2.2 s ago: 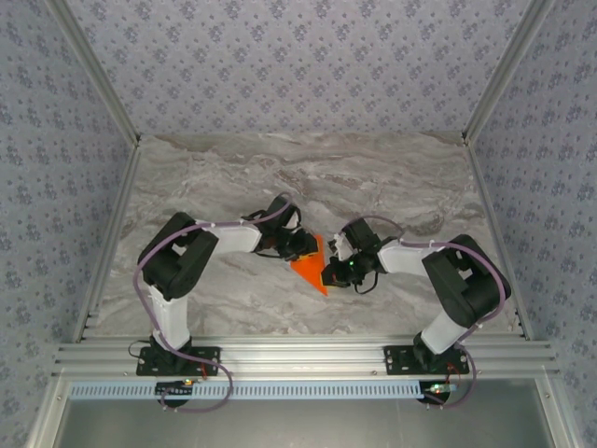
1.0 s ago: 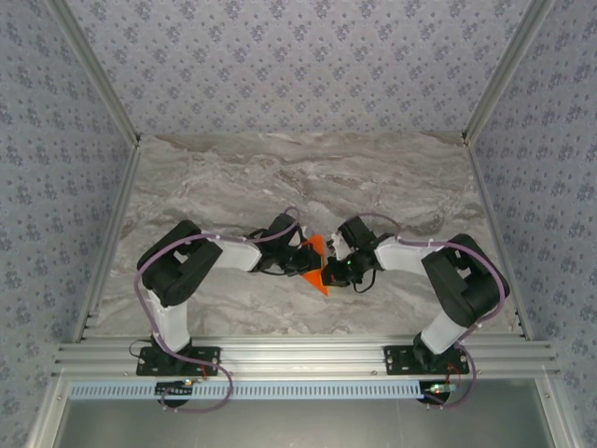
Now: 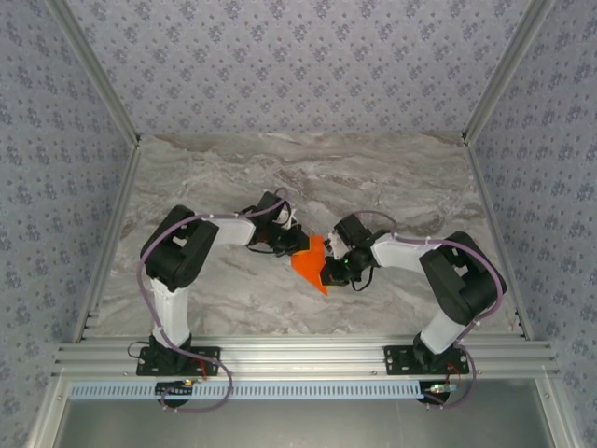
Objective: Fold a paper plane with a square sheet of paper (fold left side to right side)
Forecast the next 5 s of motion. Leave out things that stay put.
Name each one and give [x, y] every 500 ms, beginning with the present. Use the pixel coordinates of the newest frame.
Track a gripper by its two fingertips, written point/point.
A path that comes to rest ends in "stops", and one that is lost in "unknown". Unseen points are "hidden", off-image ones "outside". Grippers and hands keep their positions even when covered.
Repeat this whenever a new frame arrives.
robot's left gripper: [308, 249]/[308, 248] [297, 232]/[298, 232] [292, 221]/[293, 221] [312, 247]/[313, 247] [312, 247]/[313, 247] [312, 248]/[313, 247] [312, 247]/[313, 247] [312, 247]/[313, 247] [310, 245]/[313, 244] [295, 226]/[302, 223] [298, 246]/[307, 241]
robot's right gripper: [324, 287]/[324, 287] [324, 287]/[324, 287] [324, 285]/[324, 285] [325, 286]/[325, 286] [330, 278]/[330, 278] [312, 266]/[312, 266] [317, 273]/[317, 273] [329, 287]/[329, 287] [341, 294]/[341, 294] [331, 257]/[344, 258] [320, 252]/[329, 252]

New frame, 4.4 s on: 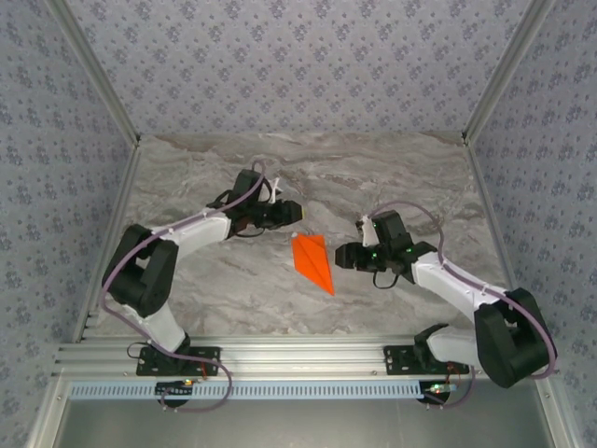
orange folded paper: [312, 260] [313, 260] [313, 260] [314, 255] [314, 240] [316, 203] [321, 201] [326, 209] [332, 217] hidden [318, 251]
robot's left gripper: [296, 219]/[304, 216] [297, 246]/[306, 241] [299, 249]/[309, 243] [309, 246]/[313, 244] [310, 218]/[310, 218] [311, 185]/[311, 185] [316, 181]/[316, 181] [314, 188]/[316, 186] [260, 194]/[278, 190] [213, 214]/[236, 208] [208, 218]/[233, 212]
robot's right gripper: [334, 260]/[347, 261] [320, 251]/[331, 251] [323, 252]/[326, 252] [325, 250]/[330, 250] [346, 234]/[359, 241] [330, 231]/[335, 235] [321, 223]/[324, 226] [325, 224]/[326, 224] [335, 233]/[335, 233] [342, 241]/[342, 240] [325, 258]/[328, 251]

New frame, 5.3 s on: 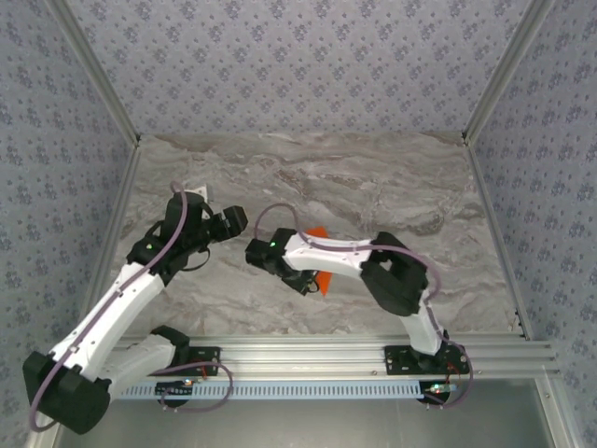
orange folded paper: [319, 257] [318, 257] [319, 257] [319, 257] [318, 253] [317, 248] [318, 253] [319, 259] [320, 266] [318, 268] [317, 269]
robot's left gripper: [218, 223]/[241, 215] [272, 244]/[290, 236] [298, 244]/[312, 237] [311, 241]/[312, 240] [306, 232]/[306, 232] [309, 227]/[309, 227] [310, 230]/[310, 230] [302, 242]/[311, 239] [281, 240]/[300, 244] [310, 278]/[332, 290] [309, 282]/[330, 294]
robot's right gripper: [310, 282]/[321, 263] [326, 256]/[356, 248] [337, 246]/[361, 248] [341, 242]/[362, 244] [335, 238]/[346, 242] [325, 238]/[330, 240] [323, 237]/[325, 237] [327, 247]/[327, 247] [326, 254]/[327, 255] [325, 252]/[327, 253] [321, 257]/[323, 258]

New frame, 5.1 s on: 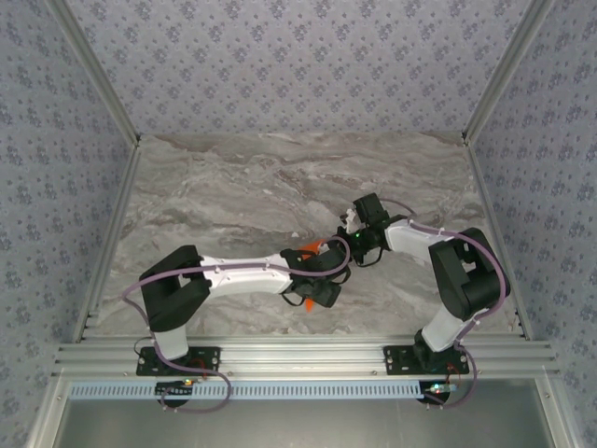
orange folded paper: [316, 270] [316, 270] [318, 270] [321, 268] [324, 266] [325, 265] [325, 265] [325, 265] stops
robot's left gripper: [309, 283]/[329, 294] [312, 287]/[322, 293] [314, 289]/[319, 291] [318, 281]/[319, 281] [324, 280]/[325, 280] [326, 281]/[327, 281] [327, 280]/[327, 280] [326, 280]/[327, 280] [323, 280]/[324, 280] [323, 279]/[325, 279] [326, 281]/[331, 281]
robot's right gripper: [321, 256]/[323, 257] [322, 258]/[323, 258] [321, 258]/[324, 259] [330, 226]/[347, 235] [343, 234]/[362, 250] [325, 228]/[343, 245] [331, 229]/[343, 241] [325, 230]/[338, 242] [324, 235]/[337, 248] stops

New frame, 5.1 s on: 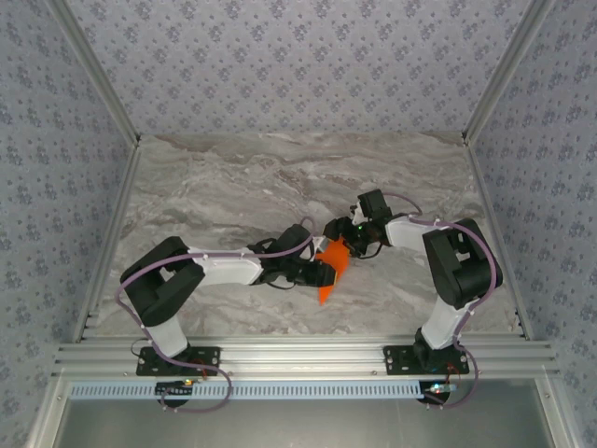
robot's left gripper: [328, 280]/[334, 280] [328, 281]/[345, 289] [318, 281]/[336, 293] [323, 281]/[335, 289] [324, 284]/[329, 288] [325, 284]/[327, 286] [320, 283]/[323, 284] [323, 279]/[324, 279] [324, 273]/[325, 273] stops
robot's right gripper: [323, 238]/[336, 248] [323, 238]/[336, 248] [323, 238]/[336, 248] [323, 238]/[336, 248] [322, 239]/[335, 249] [320, 238]/[335, 249] [320, 229]/[336, 244] [335, 219]/[350, 232] [333, 236]/[346, 243] [333, 240]/[346, 247] [335, 237]/[350, 244]

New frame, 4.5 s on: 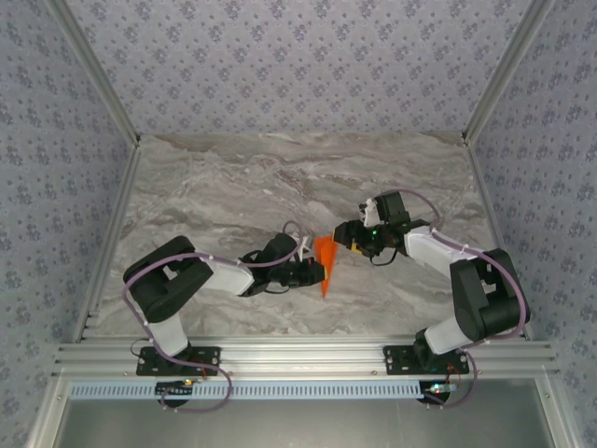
robot's right gripper: [333, 240]/[346, 247] [335, 237]/[350, 244] [336, 242]/[349, 248] [327, 244]/[340, 252] [325, 244]/[336, 250] [324, 244]/[336, 250] [323, 245]/[334, 251] [324, 246]/[334, 251] [322, 249]/[332, 255] stops

